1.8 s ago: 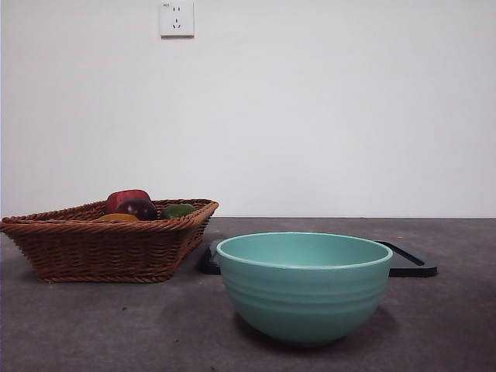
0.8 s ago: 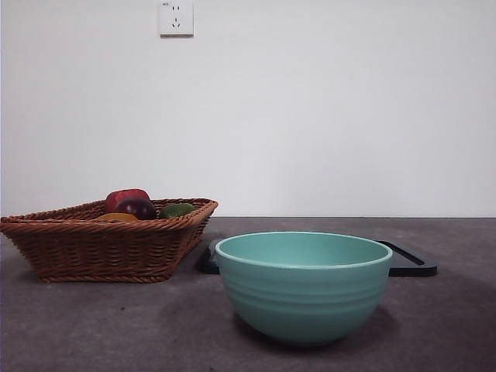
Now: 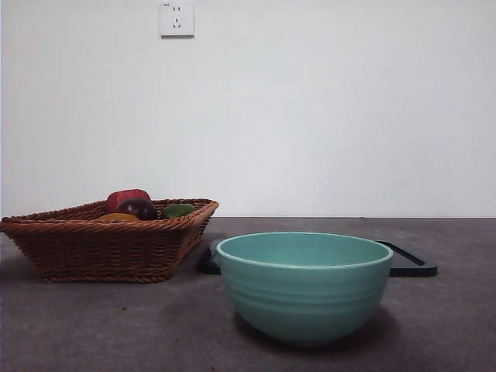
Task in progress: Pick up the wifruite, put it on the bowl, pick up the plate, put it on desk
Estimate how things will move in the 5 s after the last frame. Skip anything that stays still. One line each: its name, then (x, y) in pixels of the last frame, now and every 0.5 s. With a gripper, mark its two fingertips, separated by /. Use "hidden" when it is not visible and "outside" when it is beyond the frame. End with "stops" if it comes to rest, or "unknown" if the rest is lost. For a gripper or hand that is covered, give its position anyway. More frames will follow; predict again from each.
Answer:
orange fruit: (115, 232) (115, 232) (115, 232) (115, 232) (115, 232) (115, 232) (115, 232) (115, 232) (111, 232) (99, 187) (173, 86)
left gripper: outside outside outside outside outside outside (75, 155)/(146, 134) (81, 233)/(149, 232) (92, 248)/(136, 248) (87, 196)/(132, 197) (169, 119)/(214, 87)

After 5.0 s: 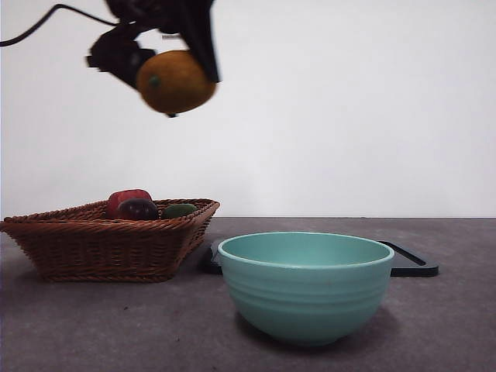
orange fruit: (176, 82) (247, 117) (290, 202) (304, 264) (308, 282) (310, 289) stops
left gripper: (172, 116)/(217, 82) (234, 136)/(297, 123) (275, 212)/(339, 220) (286, 271)/(348, 288) (283, 283)/(355, 300) (285, 256)/(370, 266) (292, 183)/(387, 174) outside outside outside outside

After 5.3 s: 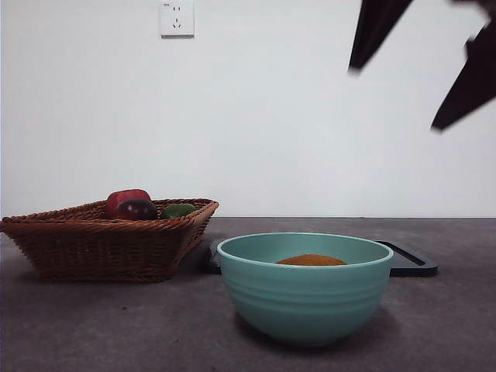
orange fruit: (310, 290) (310, 290) (310, 289) (317, 257) (316, 223) hidden hidden hidden hidden hidden hidden
teal bowl: (304, 287) (304, 287) (305, 287) (319, 259) (318, 224) (311, 233) stops
right gripper: (353, 71)/(435, 129) (356, 249)/(443, 252) (357, 275)/(407, 271) (369, 257)/(378, 252) (361, 214)/(369, 212) (345, 221)/(374, 223) outside outside outside outside outside

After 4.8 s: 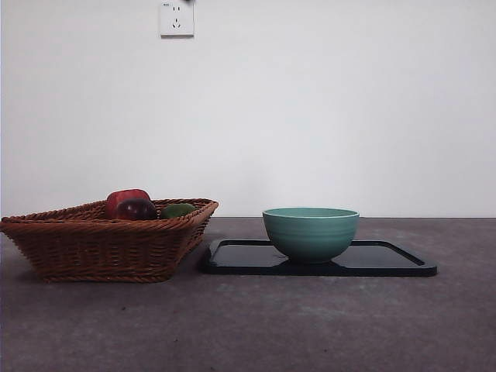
orange fruit: hidden hidden hidden hidden (308, 229) (311, 228) (281, 161) (165, 126) (116, 151) (125, 205) (129, 236)
left gripper: outside (245, 132)/(317, 114) (273, 187)/(342, 178) (280, 220)/(348, 218) (285, 234)/(340, 235) (296, 234)/(336, 237) (268, 164)/(309, 166) (155, 127)/(196, 139) (105, 152)/(148, 163) (113, 207)/(157, 213) (117, 232)/(163, 237)

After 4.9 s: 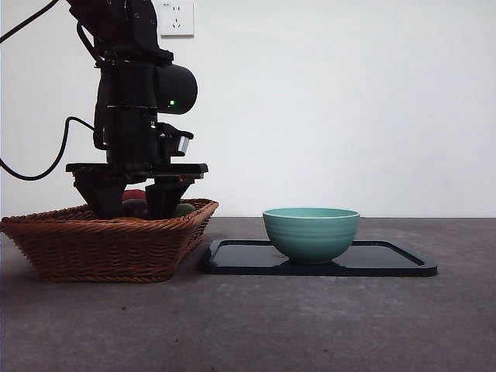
teal bowl: (312, 234) (312, 234) (312, 234) (312, 234) (312, 234) (312, 234) (312, 234) (310, 234) (324, 197) (319, 227) (315, 274)
left gripper: (119, 239)/(160, 245) (108, 204)/(176, 204) (71, 25)/(143, 0) outside outside outside outside outside outside outside outside
right gripper: outside outside outside outside (375, 16)/(453, 58) (321, 114)/(391, 139) (306, 202)/(366, 216) (334, 222)/(358, 225) (369, 183)/(375, 182) (371, 204)/(379, 202) (350, 237)/(393, 237)

